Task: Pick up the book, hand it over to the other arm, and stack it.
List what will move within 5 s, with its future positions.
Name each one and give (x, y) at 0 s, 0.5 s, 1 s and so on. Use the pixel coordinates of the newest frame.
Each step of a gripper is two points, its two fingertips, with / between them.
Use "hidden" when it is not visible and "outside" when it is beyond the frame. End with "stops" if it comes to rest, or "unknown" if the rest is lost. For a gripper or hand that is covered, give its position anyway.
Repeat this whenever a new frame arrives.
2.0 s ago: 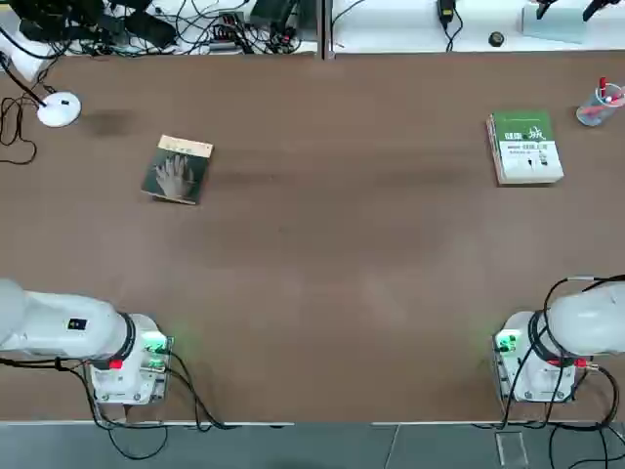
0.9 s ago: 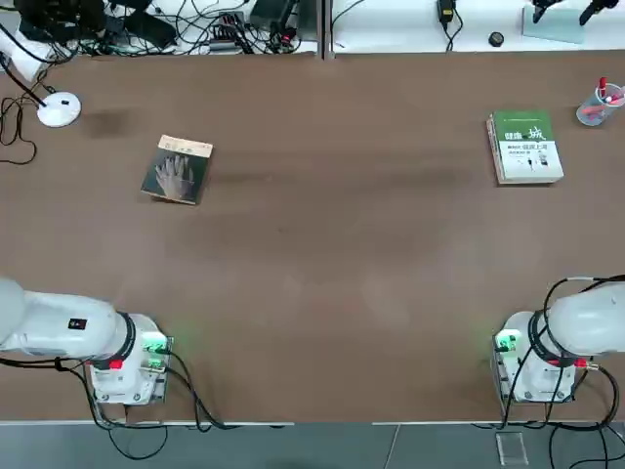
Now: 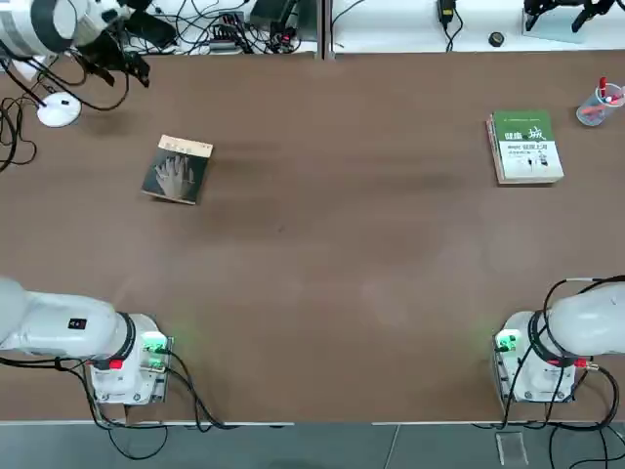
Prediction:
left gripper: (148, 86)/(113, 84) (156, 99)/(123, 99) (159, 111)/(130, 113) (149, 121)/(125, 124) (151, 132)/(130, 135) (155, 142)/(137, 145) (156, 147)/(140, 150) (155, 149)/(141, 153) (155, 148)/(142, 154) (159, 148)/(147, 154) (158, 146)/(147, 153)

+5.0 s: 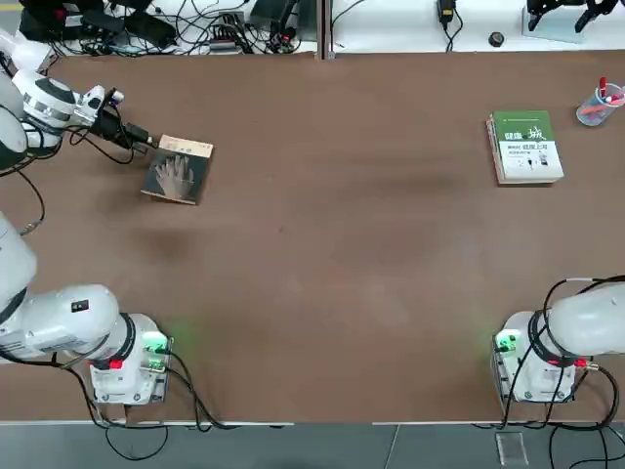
left gripper: (158, 146)/(147, 153) (161, 148)/(151, 156) (164, 148)/(154, 156) (165, 147)/(155, 155) (167, 147)/(157, 155) (168, 147)/(158, 156) (170, 148)/(161, 156) (171, 149)/(163, 156) (172, 151)/(167, 156) stops

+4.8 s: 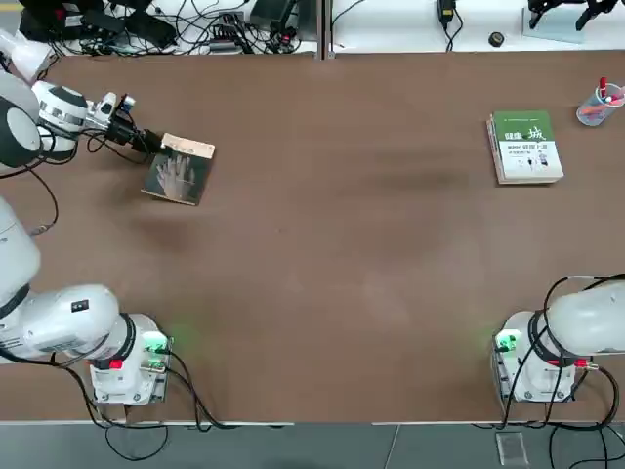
dark book with hand on cover: (179, 169) (181, 170) (181, 169) (181, 167) (179, 161) (183, 154) (194, 140) (210, 122) (235, 98) (272, 88) (310, 80)
left gripper: (172, 153)/(170, 156) (171, 153)/(169, 156) (171, 152)/(169, 155) (171, 149)/(169, 152) (170, 139)/(168, 142) (175, 130)/(173, 133) (185, 115)/(183, 118) (199, 94)/(197, 97) (223, 70)/(221, 73) (258, 60)/(257, 63) (293, 53)/(292, 56)
right gripper: (531, 28)/(578, 30) (530, 28)/(577, 30) (531, 28)/(577, 30) (531, 28)/(577, 30) (531, 28)/(577, 30) (529, 30)/(575, 31) (527, 31)/(573, 32) (525, 32)/(572, 33) (525, 33)/(571, 34) (523, 37)/(569, 38) (520, 39)/(565, 41)

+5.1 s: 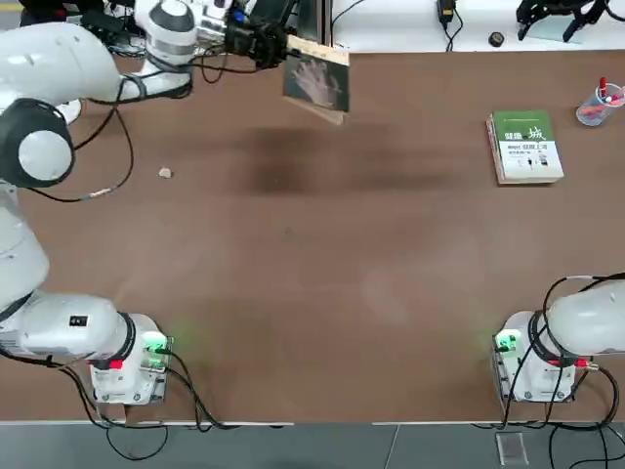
dark book with hand on cover: (317, 79) (342, 80) (358, 84) (366, 90) (368, 89) (369, 87) (371, 86) stops
left gripper: (300, 53)/(299, 56) (323, 53)/(322, 56) (339, 59)/(338, 62) (346, 66)/(345, 69) (348, 64)/(347, 67) (349, 62)/(348, 64) (352, 61)/(351, 64) stops
right gripper: (520, 39)/(564, 42) (517, 38)/(557, 50) (512, 36)/(544, 59) (499, 37)/(524, 67) (488, 39)/(502, 75) (478, 48)/(486, 85) (472, 49)/(477, 86) (463, 46)/(465, 83) (455, 43)/(456, 80) (447, 47)/(448, 84) (440, 52)/(439, 89)

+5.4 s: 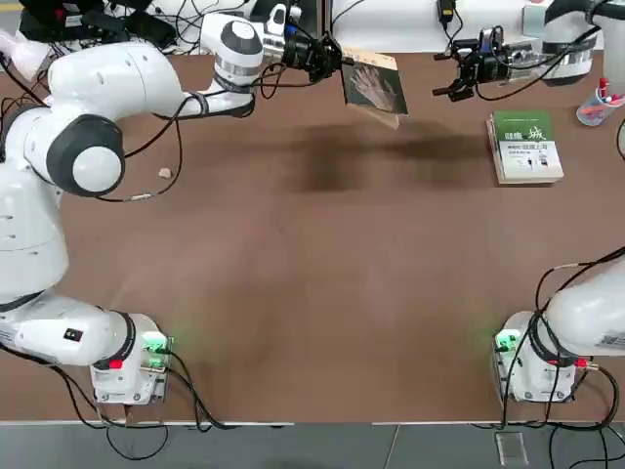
right gripper: (434, 57)/(433, 93) (430, 58)/(427, 92) (427, 58)/(422, 92) (422, 65)/(418, 97) (418, 67)/(412, 100) (414, 66)/(408, 99) (410, 66)/(404, 100) (409, 75)/(404, 107) (405, 76)/(400, 107) (400, 76)/(396, 107) (394, 77)/(391, 104)

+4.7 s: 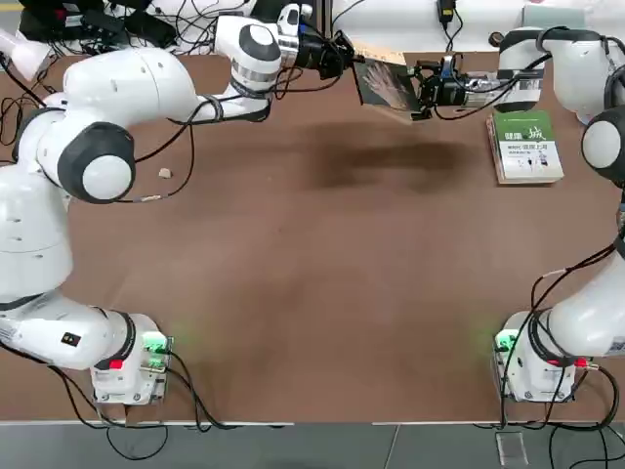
dark book with hand on cover: (385, 82) (385, 79) (385, 82) (390, 81) (394, 80) (411, 78) (428, 75) (451, 76) (472, 83) (500, 86) (520, 96)
left gripper: (365, 59)/(364, 62) (365, 58)/(364, 61) (366, 55)/(360, 64) (366, 51)/(358, 65) (365, 47)/(355, 66) (346, 53)/(334, 69) (327, 60)/(312, 71) (288, 69)/(271, 73) (253, 66)/(234, 68) (231, 60)/(205, 59) (209, 46)/(179, 50)
right gripper: (398, 76)/(394, 107) (391, 78)/(389, 103) (386, 85)/(386, 91) (392, 82)/(392, 87) (398, 78)/(398, 84) (415, 76)/(415, 82) (432, 74)/(432, 79) (455, 75)/(456, 80) (475, 80)/(476, 85) (503, 83)/(504, 88) (522, 93)/(523, 98)

